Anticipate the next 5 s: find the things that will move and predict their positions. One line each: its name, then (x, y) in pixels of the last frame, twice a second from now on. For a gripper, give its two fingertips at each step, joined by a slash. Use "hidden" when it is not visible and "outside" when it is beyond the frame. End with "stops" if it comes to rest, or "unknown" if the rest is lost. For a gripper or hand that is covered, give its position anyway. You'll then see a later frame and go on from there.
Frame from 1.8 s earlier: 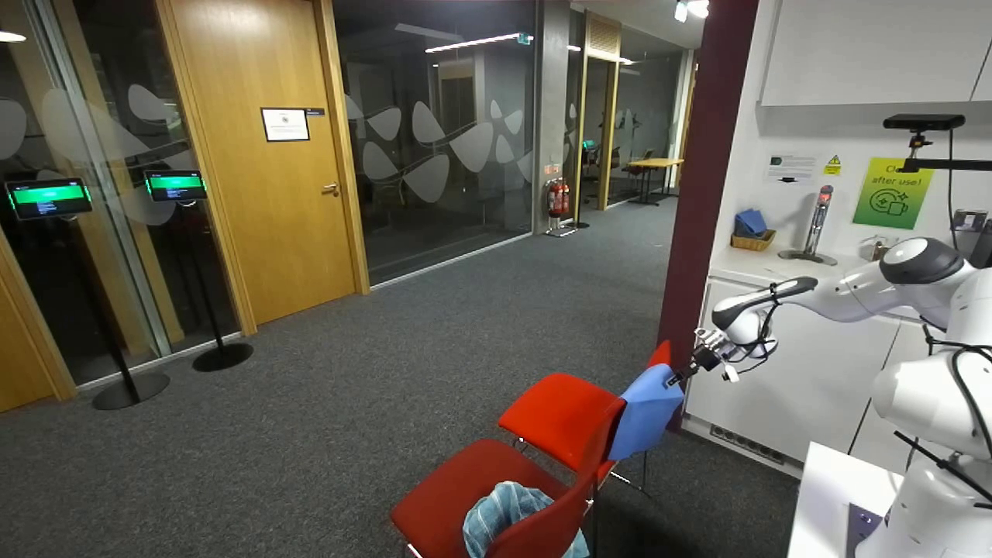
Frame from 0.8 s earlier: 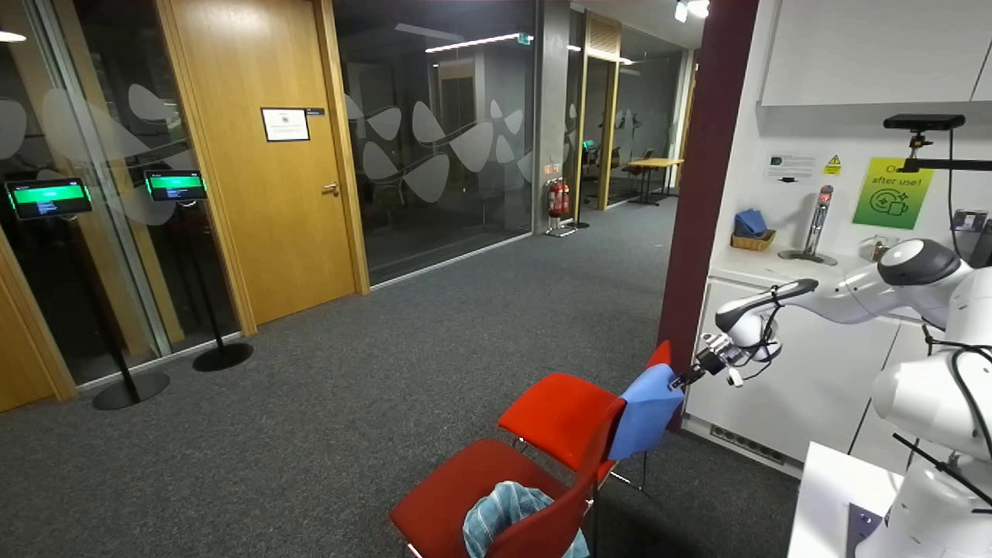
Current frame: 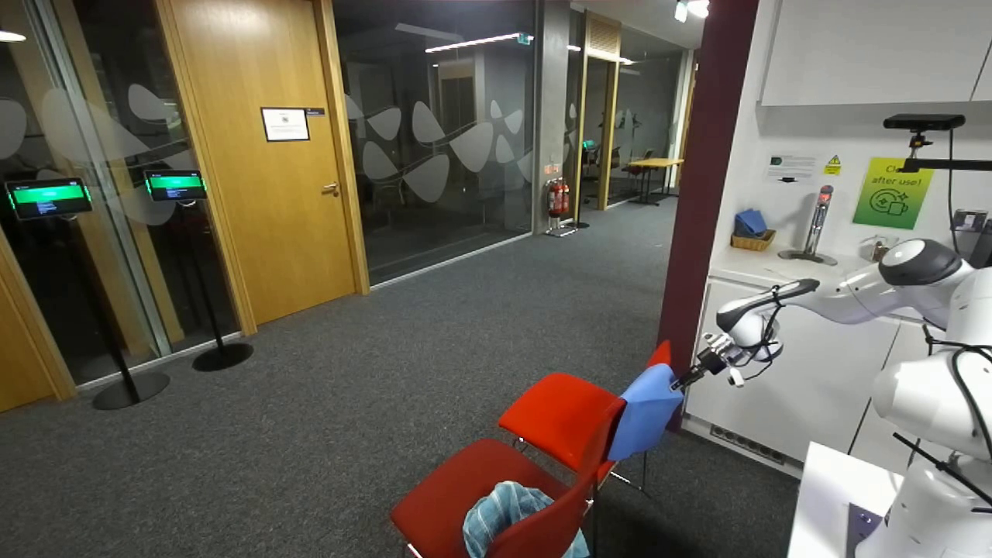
blue cloth: (645, 408) (643, 407) (642, 406) (648, 400) (649, 397) (651, 393) (653, 390) stops
gripper: (674, 392)/(672, 391) (671, 392)/(671, 392) (670, 392)/(670, 392) (677, 386)/(677, 386) (681, 389)/(680, 389) (681, 392)/(680, 392) (687, 381)/(687, 381) (690, 374)/(690, 374) (689, 372)/(689, 373) (687, 369)/(687, 369) (683, 367)/(683, 367)

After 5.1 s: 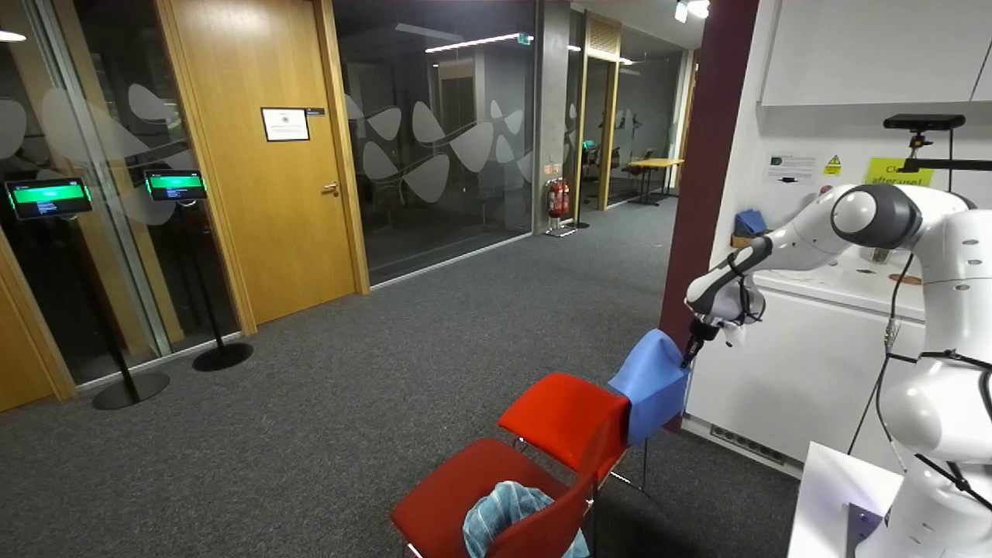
gripper: (682, 368)/(682, 368) (682, 367)/(682, 368) (682, 370)/(682, 371) (680, 363)/(680, 363) (678, 355)/(678, 355) (676, 354)/(676, 354) (676, 351)/(676, 351) (675, 347)/(675, 347) (675, 346)/(675, 346) stops

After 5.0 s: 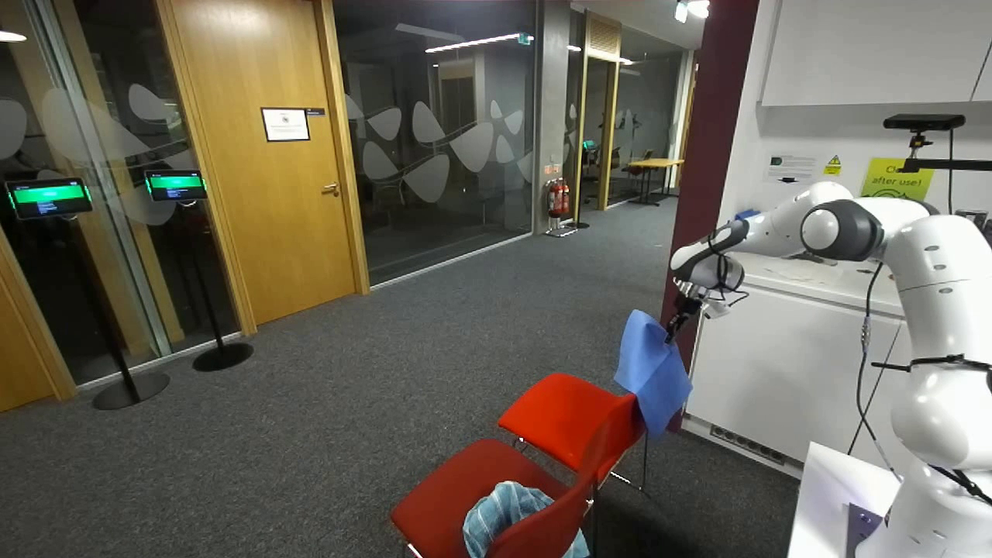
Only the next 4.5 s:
blue cloth: (651, 369) (648, 367) (651, 393) (653, 405) stops
gripper: (667, 344)/(667, 344) (661, 341)/(661, 341) (666, 341)/(659, 345) (670, 339)/(659, 344) (692, 336)/(674, 342) (716, 348)/(695, 356) (706, 337)/(688, 346) (713, 340)/(696, 347) (723, 348)/(706, 354) (722, 348)/(705, 354)

